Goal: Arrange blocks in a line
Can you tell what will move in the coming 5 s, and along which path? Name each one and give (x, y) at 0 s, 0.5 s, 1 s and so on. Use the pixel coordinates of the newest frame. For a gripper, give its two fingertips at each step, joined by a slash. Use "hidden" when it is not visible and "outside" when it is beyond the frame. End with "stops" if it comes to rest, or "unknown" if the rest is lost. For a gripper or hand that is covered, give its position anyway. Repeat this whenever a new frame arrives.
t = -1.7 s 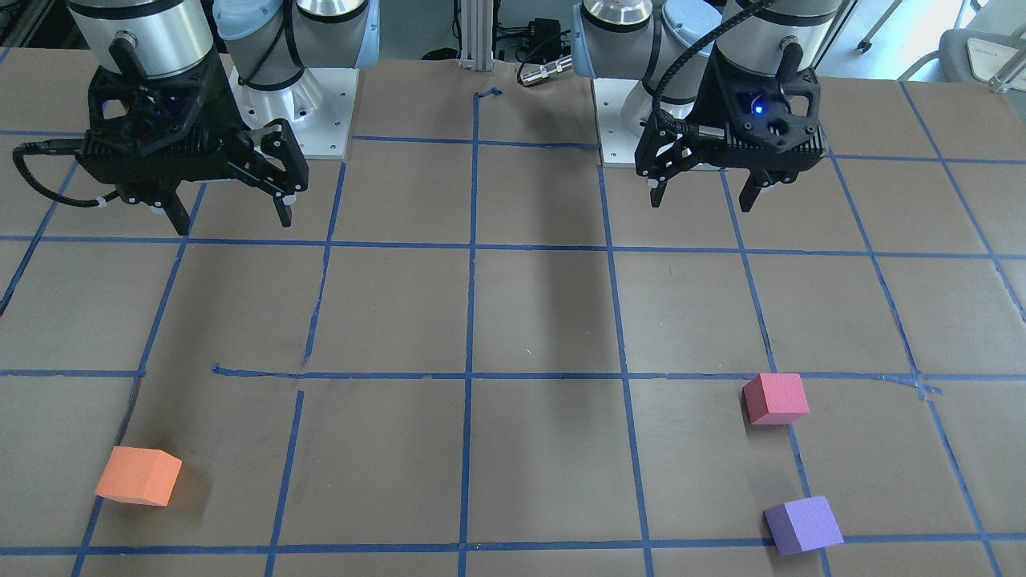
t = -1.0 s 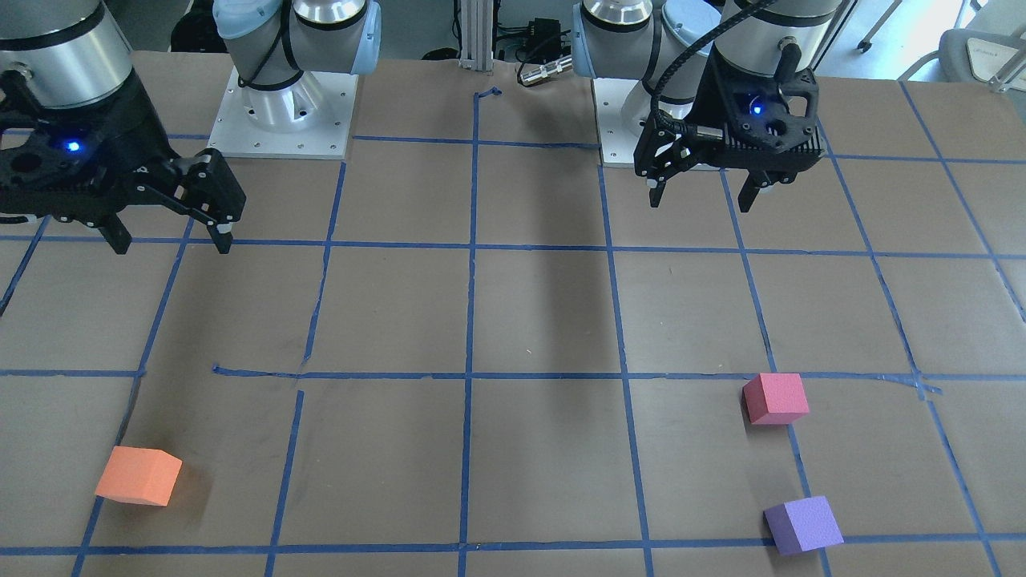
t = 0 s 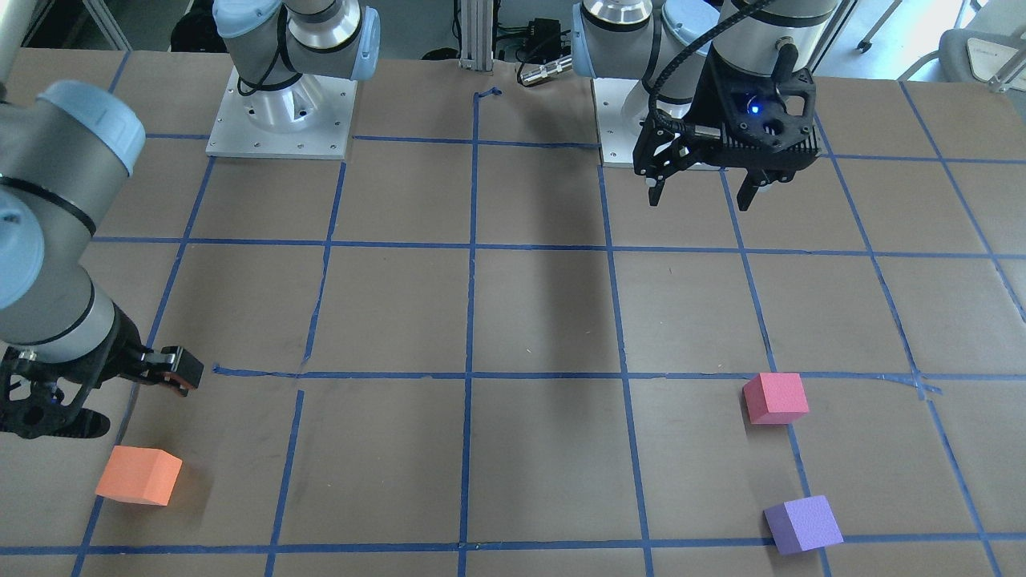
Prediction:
orange block: (138, 476) (138, 476) (138, 476) (137, 477) (137, 477) (169, 482) (273, 497) (376, 512) (438, 493) (470, 477) (479, 474)
robot's left gripper: (736, 209)/(655, 205) (737, 210)/(657, 207) (735, 211)/(656, 208) (734, 211)/(655, 207) (735, 211)/(655, 208) (736, 212)/(657, 208) (739, 212)/(659, 209) (756, 217)/(675, 215) (764, 219)/(683, 218) stops
robot's right gripper: (182, 386)/(102, 378) (142, 452)/(67, 442) (150, 483)/(80, 474) (164, 484)/(99, 476) (160, 483)/(113, 477) (162, 488)/(119, 484) (244, 498)/(199, 501) (384, 501)/(341, 511) (474, 479)/(435, 489) (501, 467)/(462, 472) (509, 464)/(470, 466)

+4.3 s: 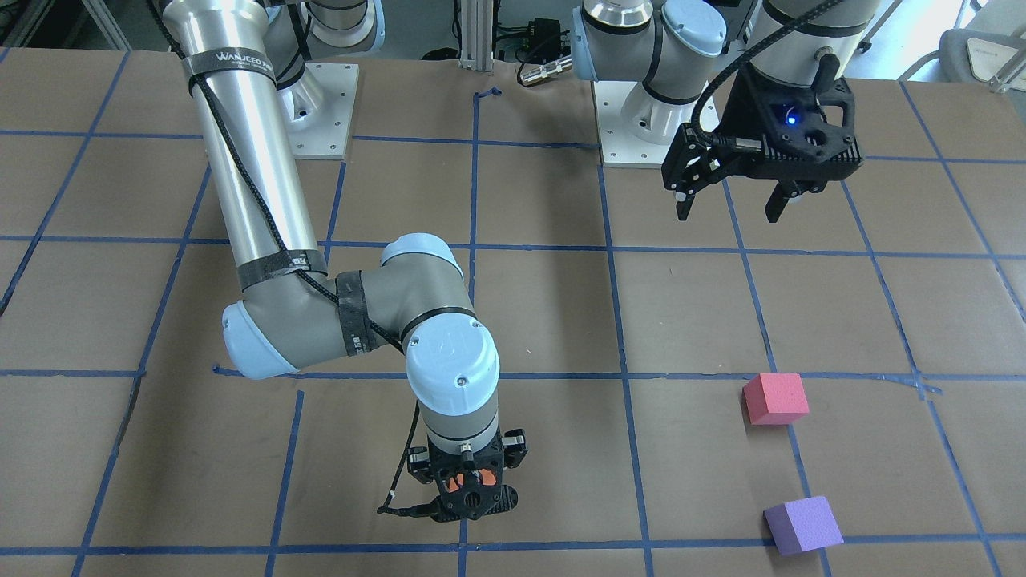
orange block: (467, 479) (475, 475) (483, 471) (488, 469) stops
robot's left gripper: (764, 219)/(683, 218) (765, 219)/(684, 218) (765, 219)/(685, 218) (765, 220)/(685, 219) (769, 221)/(688, 220) (769, 224)/(688, 223) (774, 226)/(692, 226) (775, 236)/(692, 236) (706, 310)/(627, 306) (635, 377)/(561, 375) (582, 430)/(514, 432)
robot's right gripper: (492, 471)/(453, 478) (507, 465)/(468, 468) (510, 464)/(471, 465) (510, 465)/(472, 465) (509, 466)/(471, 465) (513, 467)/(465, 467) (518, 461)/(453, 461) (468, 406)/(395, 403) (397, 304)/(317, 301) (352, 233)/(271, 226) (310, 232)/(222, 220)

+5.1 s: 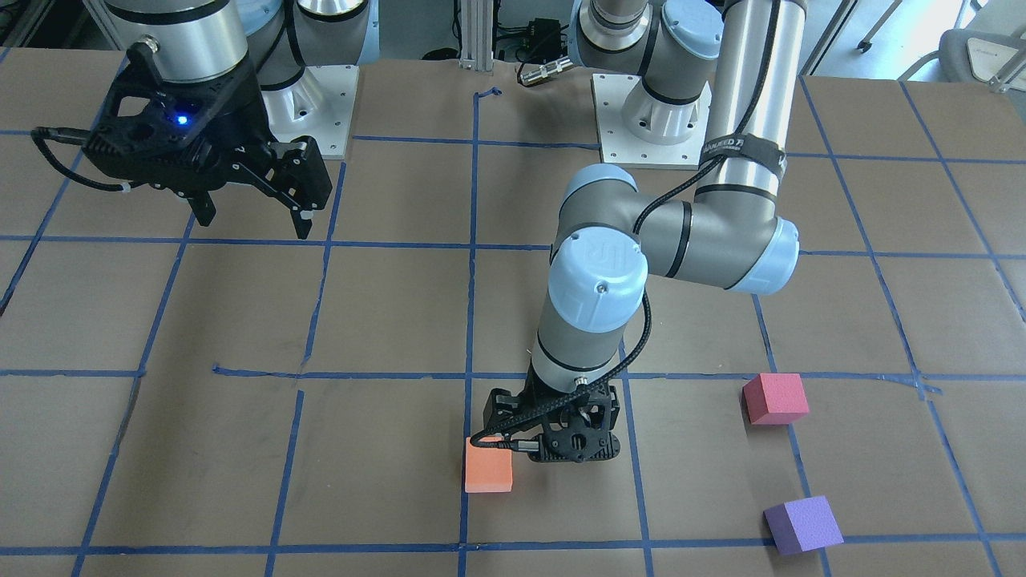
orange block: (489, 465) (489, 465) (489, 465) (489, 465) (489, 465) (495, 464) (512, 460) (565, 459) (673, 460) (743, 460) (768, 459)
robot's left gripper: (576, 438)/(508, 441) (543, 470)/(477, 476) (531, 472)/(468, 479) (525, 474)/(461, 479) (524, 480)/(459, 483) (523, 464)/(461, 466) (508, 459)/(470, 460) (581, 461)/(541, 463) (699, 463)/(658, 462) (781, 452)/(742, 447) (815, 457)/(777, 450)

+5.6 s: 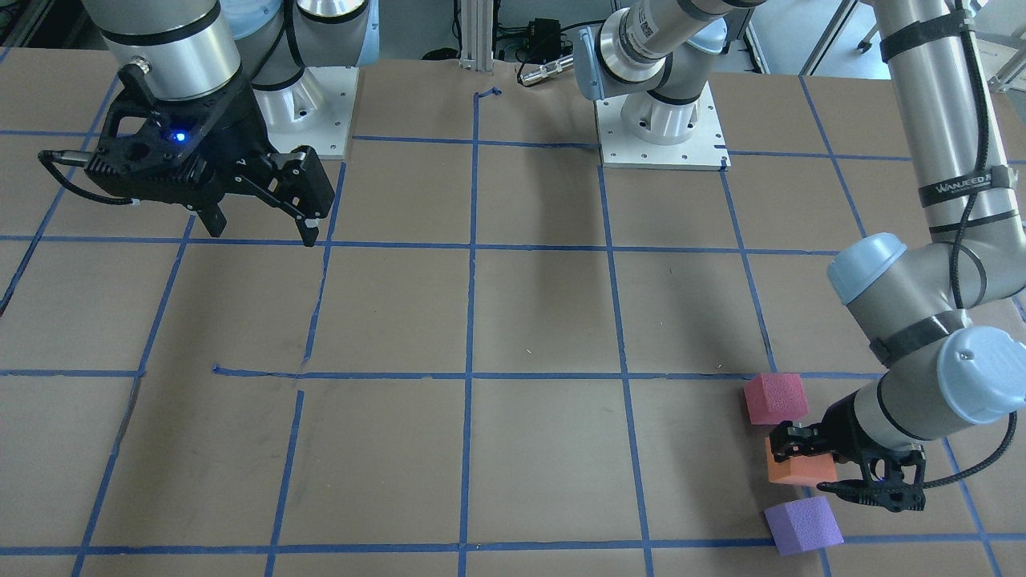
robot's left gripper: (814, 460)/(778, 456) (809, 457)/(774, 454) (805, 459)/(770, 456) (803, 460)/(768, 457) (805, 458)/(770, 455) (807, 459)/(772, 456) (806, 459)/(773, 458) (803, 458)/(770, 457) (810, 457)/(768, 456) (828, 441)/(767, 439) (811, 373)/(739, 363)
robot's right gripper: (310, 240)/(225, 231) (302, 240)/(216, 230) (287, 238)/(197, 228) (267, 234)/(174, 223) (260, 233)/(167, 221) (264, 230)/(172, 217) (269, 219)/(179, 207) stops

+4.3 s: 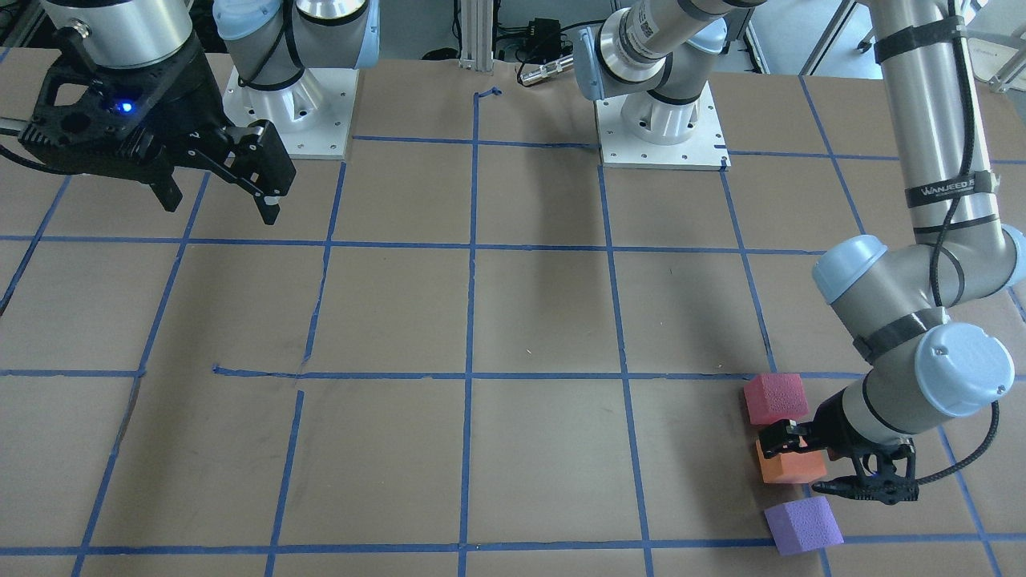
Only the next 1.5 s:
robot's left gripper: (825, 453)/(767, 452) (825, 411)/(759, 406) (782, 310)/(705, 295) (744, 222)/(661, 206)

